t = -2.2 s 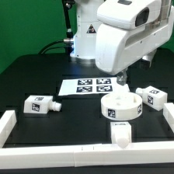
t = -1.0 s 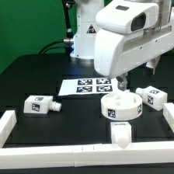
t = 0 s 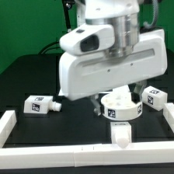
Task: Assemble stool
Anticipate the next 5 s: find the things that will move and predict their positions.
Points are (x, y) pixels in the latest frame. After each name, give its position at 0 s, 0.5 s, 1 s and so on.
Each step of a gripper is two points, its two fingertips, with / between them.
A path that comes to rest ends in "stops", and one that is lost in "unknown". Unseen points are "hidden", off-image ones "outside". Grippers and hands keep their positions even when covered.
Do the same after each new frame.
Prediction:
white stool leg: (121, 134) (118, 133) (115, 132) (108, 125) (91, 107) (87, 99) (81, 94) (77, 96) (80, 102) (89, 110) (89, 110)
gripper: (103, 113)/(132, 104) (100, 134)/(131, 124) (106, 135)/(126, 128) (95, 121)/(111, 116) (85, 110)/(100, 106) (76, 92)/(90, 89) (74, 92)/(89, 89) (68, 95)/(81, 94) (79, 101)/(93, 99) (75, 104)/(97, 102) (81, 96)/(109, 92)

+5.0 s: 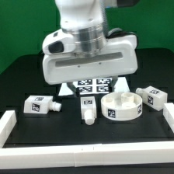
white stool leg: (89, 110) (89, 110) (89, 110) (90, 110) (89, 110) (88, 110) (88, 110) (88, 110) (88, 110) (87, 109) (85, 109)
round white stool seat: (122, 106) (122, 106) (122, 106) (122, 106) (122, 106) (122, 107) (120, 108) (120, 110) (121, 111) (118, 110) (123, 110)
gripper: (81, 96)/(109, 92) (91, 100)/(118, 95) (101, 106)/(126, 99) (102, 108)/(126, 101) (106, 110)/(130, 102) (101, 109)/(123, 100) (102, 113)/(123, 104) (101, 115)/(124, 105) (98, 112)/(120, 103) (97, 118)/(115, 110) (106, 115)/(108, 114)

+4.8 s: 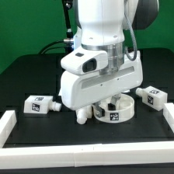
round white stool seat: (114, 108) (137, 112) (138, 112) (148, 126) (151, 131) stops
gripper: (103, 116)/(109, 113) (117, 115)/(117, 114) (114, 113)/(115, 112) (121, 129)/(122, 129) (126, 133)/(128, 133) (120, 121)/(141, 120) (119, 107)/(152, 105) (142, 92)/(171, 88) (144, 96)/(168, 89) (153, 96)/outside (145, 101)/(166, 95)

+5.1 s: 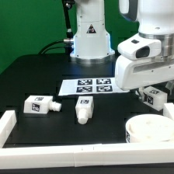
white stool leg: (153, 97) (146, 93) (144, 93) (142, 92) (140, 91) (140, 91) (140, 91) hidden hidden hidden (142, 73)
gripper: (145, 101)/(166, 95) (143, 94)/(155, 93) (135, 91)/(148, 91) (124, 88)/(148, 86) (126, 89)/(152, 87) (125, 89)/(150, 86) (129, 93)/(154, 93) (128, 92)/(153, 94) (134, 94)/(147, 95) (133, 80)/(147, 79) (137, 75)/(152, 73)

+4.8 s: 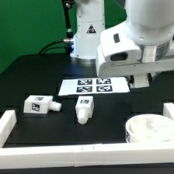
white stool leg: (139, 78) (146, 67) (152, 71) (137, 81) (131, 92) (139, 97) (137, 101) (141, 105) (143, 109) (145, 113) (147, 116)
gripper: (133, 82)/(147, 80) (137, 66)/(153, 63) (141, 69)/(159, 65) (132, 72)/(151, 69) (128, 77)/(147, 74) (124, 88)/(144, 84) (121, 91)/(140, 87) (132, 96)/(150, 91) (134, 101)/(153, 96) (133, 102)/(152, 98) (136, 107)/(154, 103)

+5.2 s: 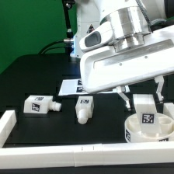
white stool leg: (147, 117) (147, 118) (146, 118) (146, 118) (146, 118) (146, 118) (146, 119) (145, 120) (152, 119) (155, 118) (159, 116)
gripper: (135, 109)/(153, 105) (135, 109)/(153, 105) (126, 100)/(161, 90) (129, 95)/(164, 82) (141, 101)/(166, 87) (142, 104)/(153, 90) (147, 122)/(151, 106) (147, 119)/(152, 110) (147, 120)/(160, 112) (145, 120)/(163, 113) (148, 119)/(168, 116)

